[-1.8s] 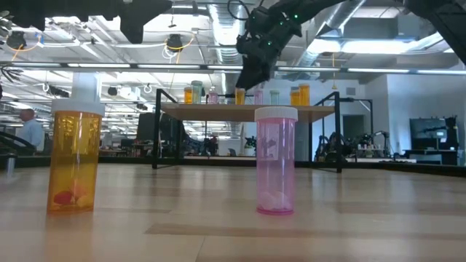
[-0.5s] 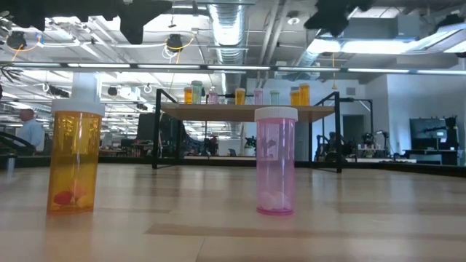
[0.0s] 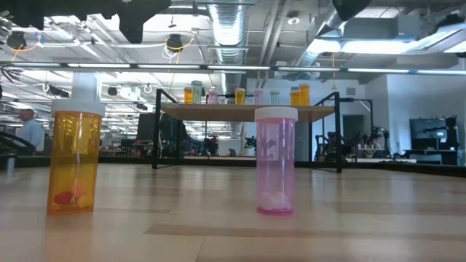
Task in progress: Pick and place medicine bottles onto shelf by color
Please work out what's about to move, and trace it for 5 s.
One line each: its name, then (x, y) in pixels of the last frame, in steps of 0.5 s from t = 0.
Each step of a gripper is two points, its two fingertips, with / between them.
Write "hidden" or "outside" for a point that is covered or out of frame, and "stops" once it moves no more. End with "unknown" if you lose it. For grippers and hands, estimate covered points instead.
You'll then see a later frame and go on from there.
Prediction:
pink medicine bottle: (275, 160) (275, 160) (275, 160) (275, 160) (275, 160) (275, 160) (275, 160) (275, 160) (277, 159) (264, 122) (251, 85)
robot's left gripper: (171, 1)/outside outside outside outside (223, 19)/outside (253, 50)/(225, 11) (283, 120)/(262, 97) (281, 131)/(265, 120) (284, 134)/(275, 127) (288, 89)/(285, 82) (249, 29)/(252, 24)

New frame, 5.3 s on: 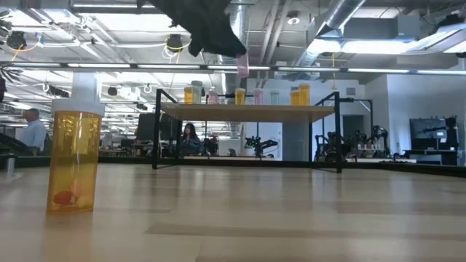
pink medicine bottle: (242, 63) (230, 79) (229, 85) (229, 92) stops
robot's left gripper: (240, 55)/(244, 52) (227, 73)/(231, 71) (225, 85)/(229, 83) (227, 90)/(230, 88) (227, 90)/(230, 88) (227, 90)/(231, 87) (227, 86)/(232, 83) (227, 72)/(232, 69) (224, 20)/(227, 12) (220, 3)/outside outside

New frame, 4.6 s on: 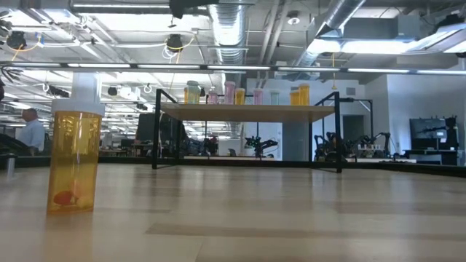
robot's left gripper: (218, 0)/outside outside outside outside outside outside outside outside outside outside outside
robot's right gripper: outside outside outside outside outside/(407, 20) outside outside outside outside outside outside/(438, 78)

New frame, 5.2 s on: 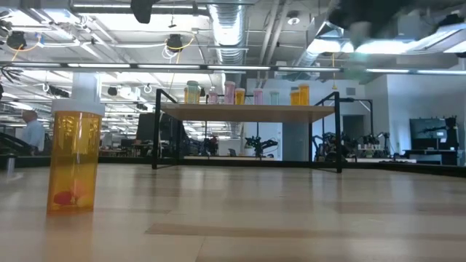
green medicine bottle: (357, 52) (333, 65) (309, 79) (285, 92) stops
robot's right gripper: (376, 40)/(360, 52) (289, 37)/(287, 42) (288, 63)/(288, 66) (287, 86)/(288, 88) (287, 87)/(287, 89) (285, 70)/(287, 74) (291, 21)/(290, 30) outside outside outside/(138, 13) (83, 54)/(105, 95)

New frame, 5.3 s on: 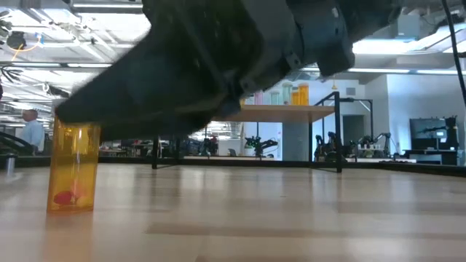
orange medicine bottle: (74, 156) (75, 156) (77, 154) (99, 140) (183, 88) (245, 66) (261, 82) (261, 86) (260, 90) stops
robot's right gripper: (83, 104)/(107, 130) (81, 114)/(103, 135) (90, 123)/(101, 132) (95, 99)/(103, 109) (187, 46)/(187, 56) (252, 49)/(256, 53) (259, 79)/(265, 80) (260, 87)/(265, 89) (258, 88)/(264, 89) (257, 88)/(265, 91) (253, 81)/(262, 84)

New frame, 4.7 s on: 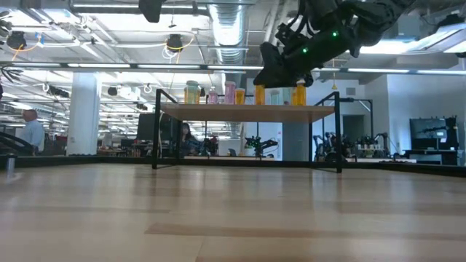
robot's left gripper: outside outside outside outside outside outside (115, 14)/(113, 12) (115, 32)/(115, 32) (113, 53)/(113, 53) stops
robot's right gripper: (254, 82)/(263, 86) (253, 80)/(262, 83) (256, 75)/(266, 78) (272, 40)/(280, 44) (321, 14)/(321, 19) (362, 17)/(361, 18) (373, 39)/(373, 39) (374, 55)/(374, 56) (374, 59)/(374, 60) stops

